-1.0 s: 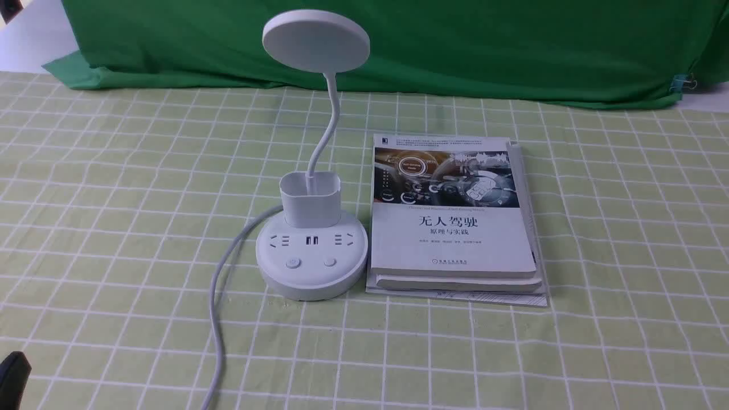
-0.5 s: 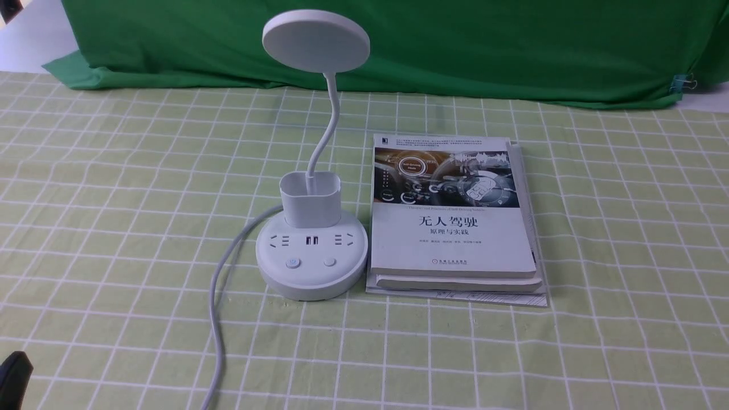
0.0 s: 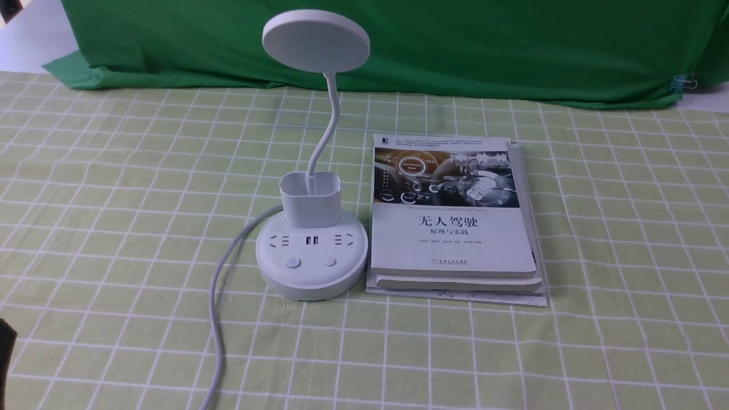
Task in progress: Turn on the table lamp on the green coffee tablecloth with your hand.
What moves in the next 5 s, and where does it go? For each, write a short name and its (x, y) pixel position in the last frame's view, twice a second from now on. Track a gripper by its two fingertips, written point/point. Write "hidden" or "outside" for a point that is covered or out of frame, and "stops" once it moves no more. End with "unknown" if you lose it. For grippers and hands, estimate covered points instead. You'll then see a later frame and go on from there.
robot's left gripper: outside outside outside (84, 232)/(111, 225) (264, 216)/(282, 221) (331, 228)/(332, 228) (335, 252)/(336, 253) (336, 248)/(336, 248) (336, 256)/(336, 257) (337, 228)/(337, 228) (289, 237)/(289, 238)

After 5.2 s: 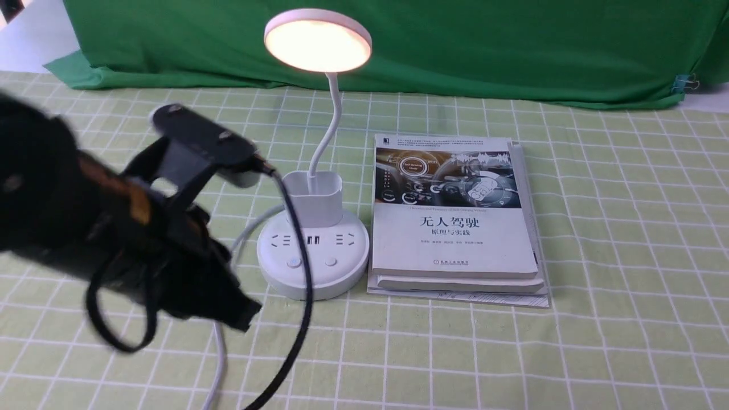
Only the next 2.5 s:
robot's left gripper: (229, 283)/(230, 284) (84, 348)/(85, 348) (46, 342)/(47, 342) (55, 288)/(56, 289) (10, 384)/(11, 384) (32, 392)/(33, 392)

